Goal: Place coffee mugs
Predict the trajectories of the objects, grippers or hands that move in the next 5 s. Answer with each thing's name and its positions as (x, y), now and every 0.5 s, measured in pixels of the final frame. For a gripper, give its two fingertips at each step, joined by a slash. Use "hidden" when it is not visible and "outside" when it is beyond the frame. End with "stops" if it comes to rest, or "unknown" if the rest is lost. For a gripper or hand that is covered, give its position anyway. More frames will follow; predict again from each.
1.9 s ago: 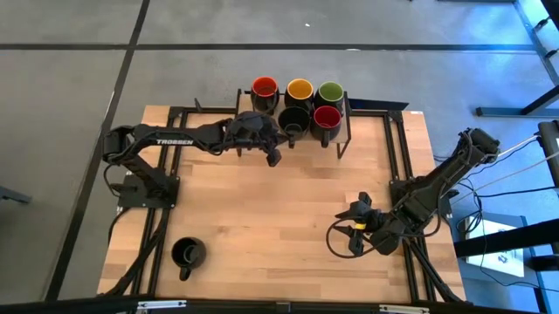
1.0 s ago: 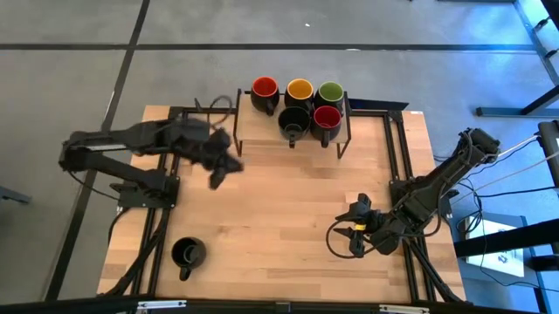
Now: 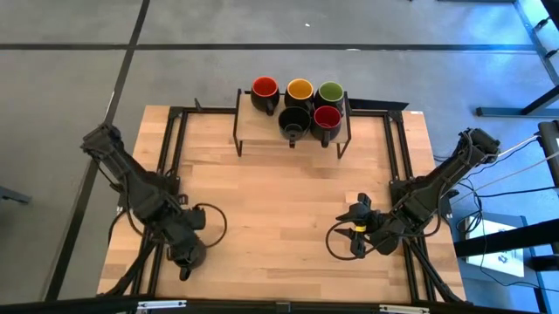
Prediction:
black mug with gray interior: (189, 255) (189, 255) (189, 255) (213, 240) (238, 200) (253, 152) (256, 132) (256, 129) (255, 126) stops
robot's left gripper: (186, 229)/(187, 239) (186, 234)/(186, 244) (188, 237)/(188, 244) (205, 231)/(205, 232) (231, 182)/(232, 182) (245, 133)/(246, 133) (245, 116)/(245, 116) (245, 112)/(246, 113) (247, 112)/(247, 113) (247, 109)/(250, 113) (249, 104)/(252, 109)
robot's right gripper: (334, 230)/(336, 220) (334, 230)/(336, 220) (335, 229)/(337, 220) (335, 228)/(337, 218) (339, 217)/(342, 207) (335, 205)/(339, 196) stops

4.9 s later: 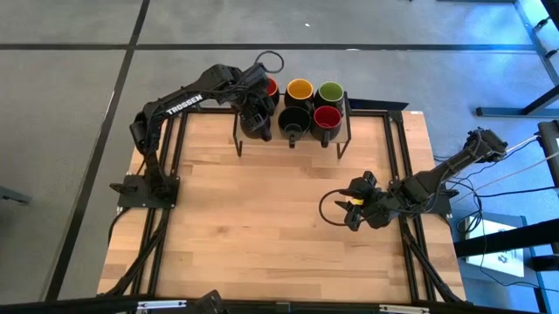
robot's left gripper: (247, 109)/(250, 113) (256, 101)/(258, 106) (262, 108)/(267, 114) (262, 112)/(269, 118) (265, 118)/(271, 123) (268, 123)/(269, 124) (266, 126)/(266, 127) (265, 129)/(265, 130) (267, 133)/(268, 134) (267, 131)/(268, 132) (266, 123)/(268, 128)

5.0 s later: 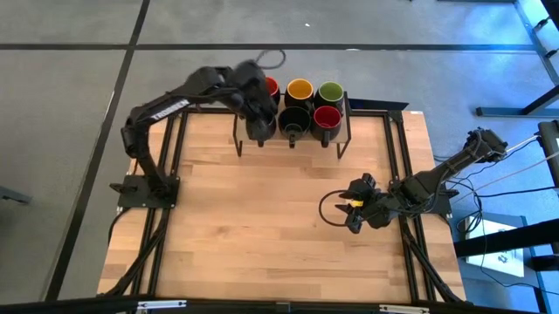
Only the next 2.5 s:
robot's left gripper: (265, 121)/(267, 126) (256, 143)/(256, 147) (235, 165)/(235, 165) (232, 175)/(232, 176) (221, 176)/(221, 176) (219, 179)/(219, 179)
robot's right gripper: (335, 206)/(339, 197) (331, 205)/(333, 196) (340, 186)/(339, 185) (353, 178)/(353, 176) (360, 172)/(360, 171) (356, 184)/(356, 183)

